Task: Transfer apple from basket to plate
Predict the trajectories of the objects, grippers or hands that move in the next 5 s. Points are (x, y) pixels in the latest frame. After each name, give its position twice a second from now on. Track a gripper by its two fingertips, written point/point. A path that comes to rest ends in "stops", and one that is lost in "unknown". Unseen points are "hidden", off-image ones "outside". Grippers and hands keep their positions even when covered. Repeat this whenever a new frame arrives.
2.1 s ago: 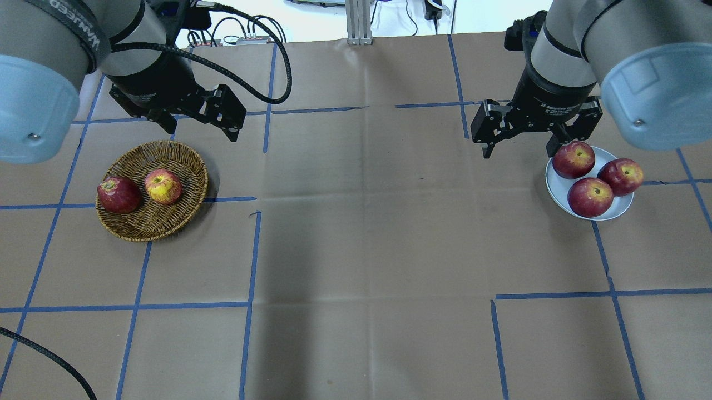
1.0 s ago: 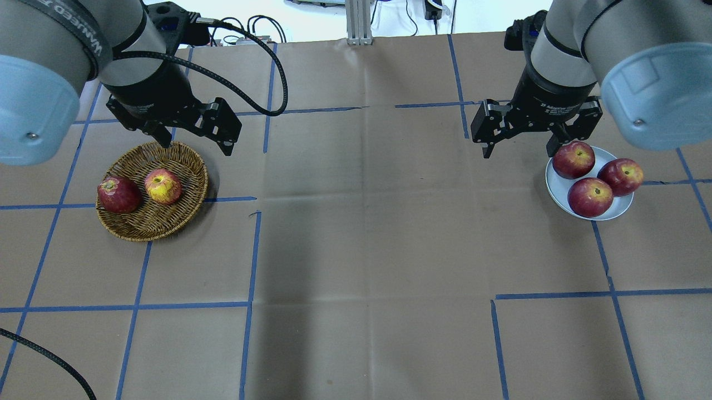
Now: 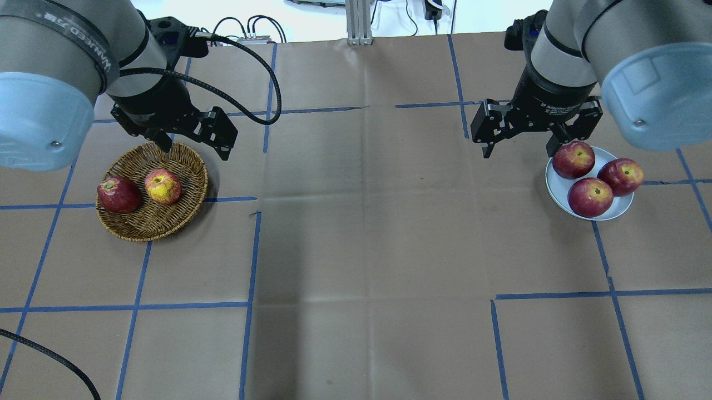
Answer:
red-yellow apple: (162, 186) (162, 186) (162, 186) (162, 186) (162, 186) (162, 186) (162, 186) (164, 184) (172, 175) (180, 166) (241, 167)
robot's left gripper: (171, 149)/(224, 156) (157, 160)/(201, 173) (142, 158)/(177, 175) (137, 161)/(164, 183) (143, 170)/(168, 190) (151, 176)/(174, 195) (153, 178)/(176, 197) (157, 182)/(177, 198) (161, 184)/(175, 195) (171, 166)/(188, 176) (252, 162)/(274, 167)

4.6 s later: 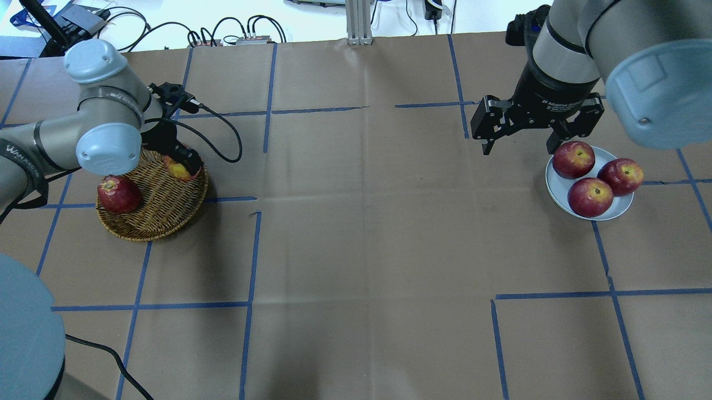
red-yellow apple: (181, 164) (252, 168) (322, 171) (368, 175) (367, 178) (365, 181) stops
robot's left gripper: (179, 163)/(197, 172) (265, 165)/(288, 169) (341, 169)/(364, 171) (355, 174)/(378, 176) (355, 177)/(377, 179) (351, 185)/(373, 187) (346, 183)/(377, 186) (321, 160)/(363, 163) (203, 152)/(257, 154) (139, 143)/(198, 142) (142, 147)/(201, 146)
robot's right gripper: (488, 149)/(547, 149) (488, 147)/(548, 147) (487, 147)/(546, 147) (487, 144)/(547, 144) (490, 142)/(549, 142) (490, 136)/(549, 136) (488, 132)/(548, 132) (487, 131)/(547, 132) (483, 131)/(541, 132) (423, 126)/(477, 128) (344, 133)/(389, 135)

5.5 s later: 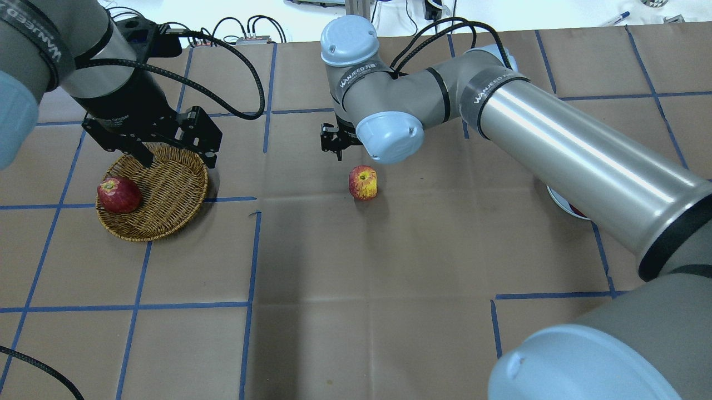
red-yellow apple: (363, 183) (363, 182) (364, 174) (365, 166) (405, 142) (499, 127) (600, 133) (620, 148) (619, 164) (614, 164) (609, 164)
robot's left gripper: (154, 163)/(212, 163) (172, 169)/(230, 173) stops
robot's right gripper: (344, 156)/(385, 156) (349, 172)/(388, 172) (349, 180)/(386, 180) (355, 172)/(377, 172) (379, 139)/(404, 139) (498, 112)/(524, 109) (596, 127)/(621, 121) (599, 158)/(622, 151) (604, 163)/(627, 158) (601, 167)/(623, 162) (595, 164)/(632, 156)

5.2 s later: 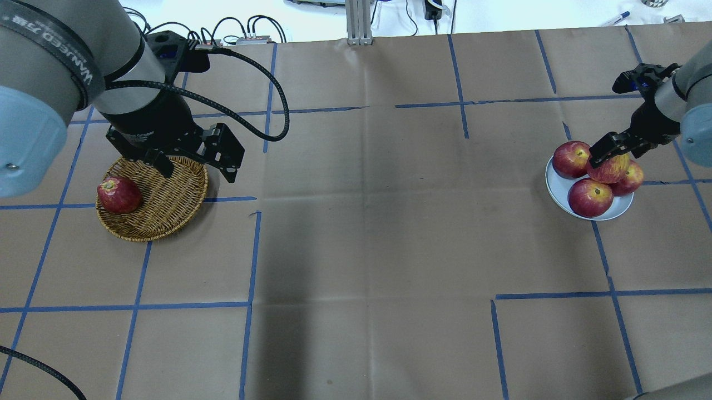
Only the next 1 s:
robot's right gripper: (596, 161)/(635, 152) (595, 128)/(639, 115) (544, 119)/(599, 112)

